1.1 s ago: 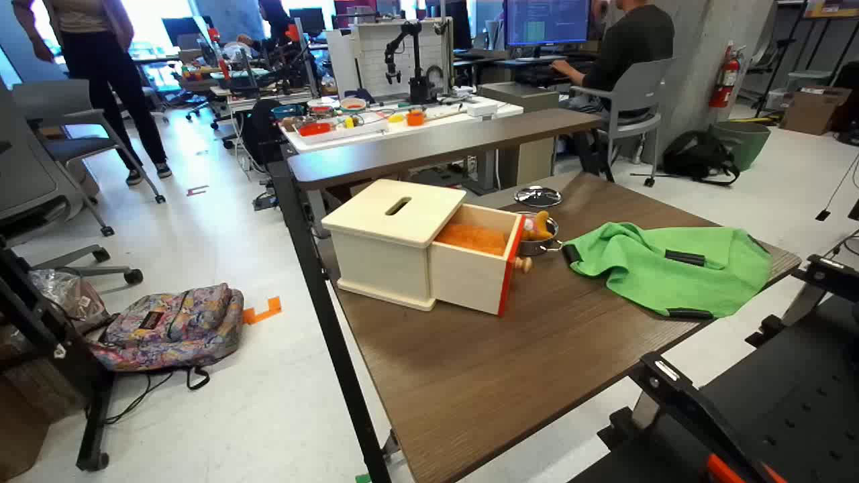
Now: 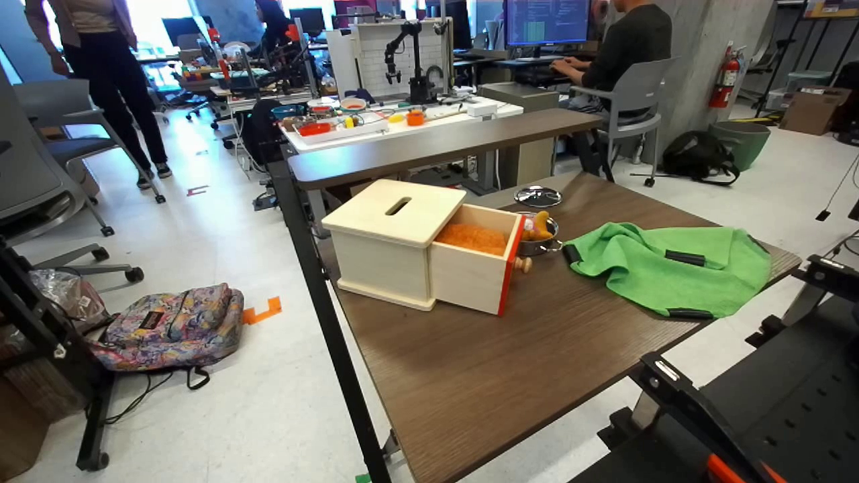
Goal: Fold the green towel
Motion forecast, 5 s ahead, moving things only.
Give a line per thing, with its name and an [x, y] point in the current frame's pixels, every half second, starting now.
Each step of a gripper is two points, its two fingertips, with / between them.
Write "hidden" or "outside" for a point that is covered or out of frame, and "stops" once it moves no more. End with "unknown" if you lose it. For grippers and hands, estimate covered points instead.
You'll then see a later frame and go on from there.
green towel: [675, 267] [675, 267] [675, 267] [675, 267] [675, 267] [675, 267] [673, 265] [674, 263] [677, 261] [686, 251] [687, 247]
gripper: outside outside/[768, 46] [800, 112]/[720, 116] [792, 165]/[718, 171] [810, 203]/[739, 213] [811, 221]/[744, 236] [786, 220]/[726, 232] [749, 224]/[726, 227] [732, 222]/[732, 222] [738, 193]/[737, 193] [733, 166]/[732, 166]

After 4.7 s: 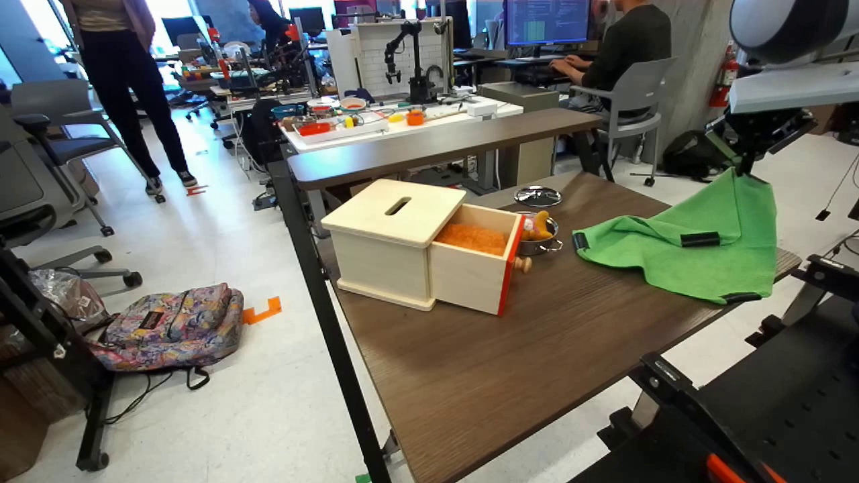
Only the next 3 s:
green towel: [693, 244] [681, 249] [672, 256] [667, 261] stops
gripper: [743, 173]/[742, 173] [713, 174]/[712, 174] [670, 205]/[670, 205] [659, 226]/[659, 226] [669, 239]/[649, 243] [698, 210]/[642, 219] unknown

